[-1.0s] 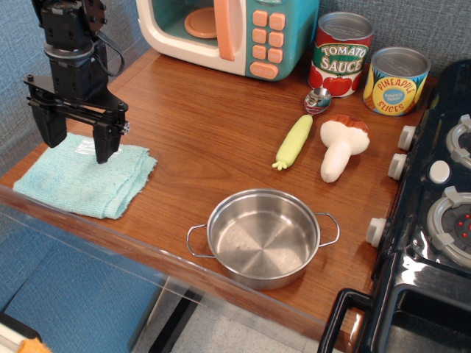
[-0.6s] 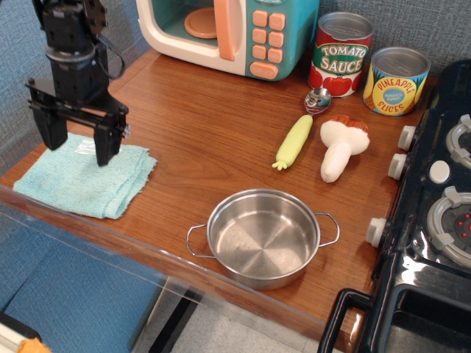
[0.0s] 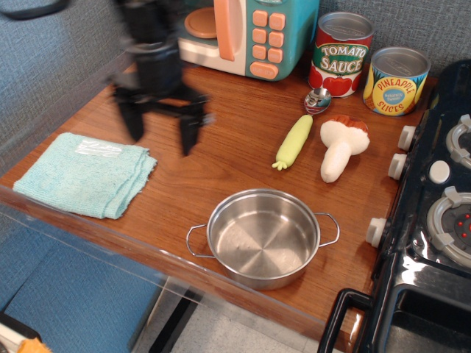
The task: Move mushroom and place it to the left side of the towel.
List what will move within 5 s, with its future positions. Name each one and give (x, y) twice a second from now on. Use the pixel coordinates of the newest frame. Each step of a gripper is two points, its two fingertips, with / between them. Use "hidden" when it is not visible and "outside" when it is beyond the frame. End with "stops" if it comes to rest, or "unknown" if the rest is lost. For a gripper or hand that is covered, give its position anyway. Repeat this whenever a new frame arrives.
plush mushroom: (342, 146) (342, 146) (343, 146) (355, 148) (344, 93) (234, 70) (133, 65) (112, 75) (114, 88) (129, 80) (125, 97)
black robot gripper: (137, 141)/(185, 154) (246, 142)/(299, 158) (318, 164)/(372, 182) (333, 173)/(367, 183) (325, 118)/(352, 126) (214, 89)/(236, 100) (110, 82)/(129, 93) (90, 95)/(108, 103) (91, 107)/(107, 115) (111, 96)/(130, 104) (105, 81)/(142, 93)

